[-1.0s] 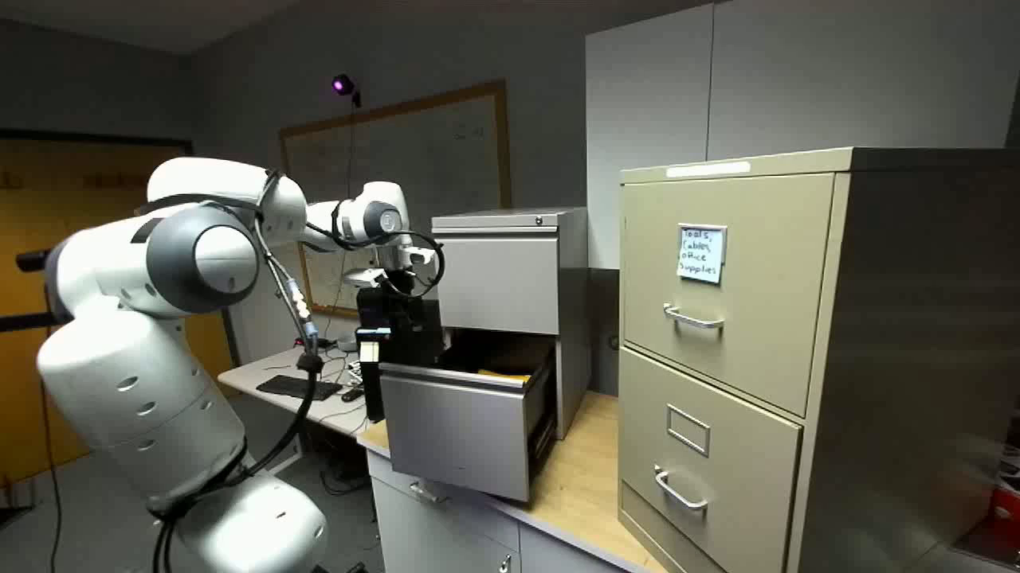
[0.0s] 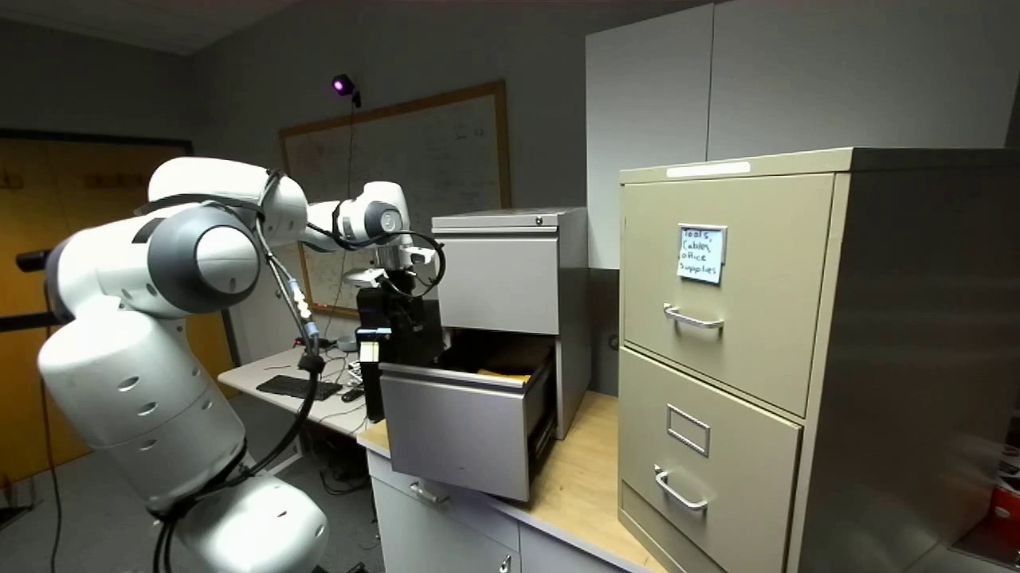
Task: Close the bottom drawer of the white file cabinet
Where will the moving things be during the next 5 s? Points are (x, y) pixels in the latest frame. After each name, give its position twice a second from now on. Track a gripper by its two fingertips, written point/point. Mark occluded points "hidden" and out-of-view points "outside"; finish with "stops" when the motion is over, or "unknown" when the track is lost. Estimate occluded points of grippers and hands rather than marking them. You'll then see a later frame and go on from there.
gripper: (418, 339)/(399, 334) (423, 341)/(404, 336) (429, 358)/(411, 349) (434, 394)/(427, 382) (453, 403)/(453, 402) (472, 385)/(472, 384) (478, 378)/(478, 377) (465, 316)/(464, 315) (465, 302)/(465, 302) (471, 312)/(471, 312) (485, 351)/(485, 350)

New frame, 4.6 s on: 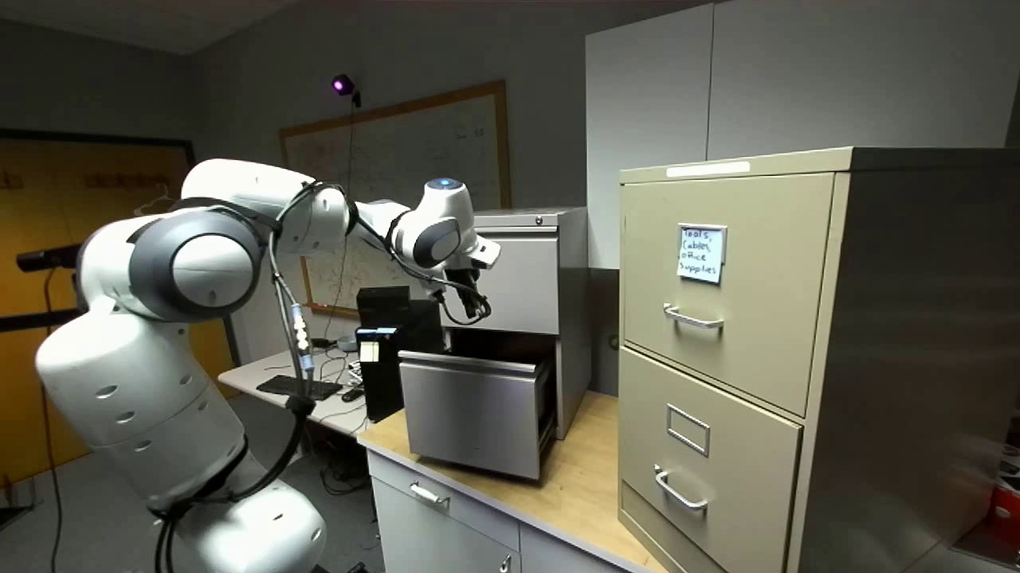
white file cabinet drawer: (477, 401) (477, 401) (477, 401) (477, 401) (478, 400) (484, 396) (491, 390) stops
gripper: (473, 316)/(472, 316) (488, 360)/(488, 360) (481, 399)/(481, 399) (474, 392)/(474, 392) (466, 371)/(466, 371) (475, 364)/(475, 363) (487, 351)/(487, 351) (509, 299)/(509, 299) (513, 303)/(512, 303) (527, 345)/(527, 345) (516, 353)/(516, 353)

